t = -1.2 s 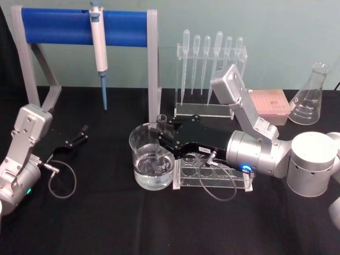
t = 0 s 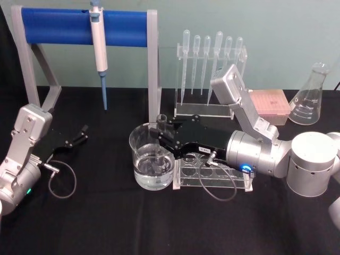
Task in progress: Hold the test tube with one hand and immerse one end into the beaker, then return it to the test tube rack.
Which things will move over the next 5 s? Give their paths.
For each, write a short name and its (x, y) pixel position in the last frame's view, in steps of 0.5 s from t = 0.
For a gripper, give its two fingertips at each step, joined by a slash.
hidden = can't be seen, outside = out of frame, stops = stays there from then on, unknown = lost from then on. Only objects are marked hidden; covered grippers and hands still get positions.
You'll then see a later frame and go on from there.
glass test tube: (160, 145) (159, 141) (158, 127) (167, 110) (189, 101) (217, 117) (217, 125) (214, 133) (213, 142) (212, 147) (212, 150)
robot's right gripper: (154, 134)/(159, 127) (154, 134)/(159, 127) (152, 113)/(156, 106) (156, 90)/(161, 83) (185, 84)/(191, 77) (216, 102)/(221, 95) (214, 110)/(219, 104) (209, 119)/(215, 113) (208, 129)/(213, 123) (209, 134)/(214, 128) (207, 135)/(215, 126)

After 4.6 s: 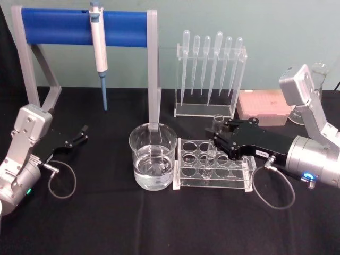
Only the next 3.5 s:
glass test tube: (212, 148) (211, 151) (208, 152) (203, 152) stops
robot's right gripper: (209, 134)/(214, 128) (206, 136)/(215, 125) (201, 131)/(221, 108) (223, 95)/(252, 74) (267, 102)/(302, 90) (272, 112)/(307, 102) (269, 112)/(303, 101) (269, 112)/(304, 102)

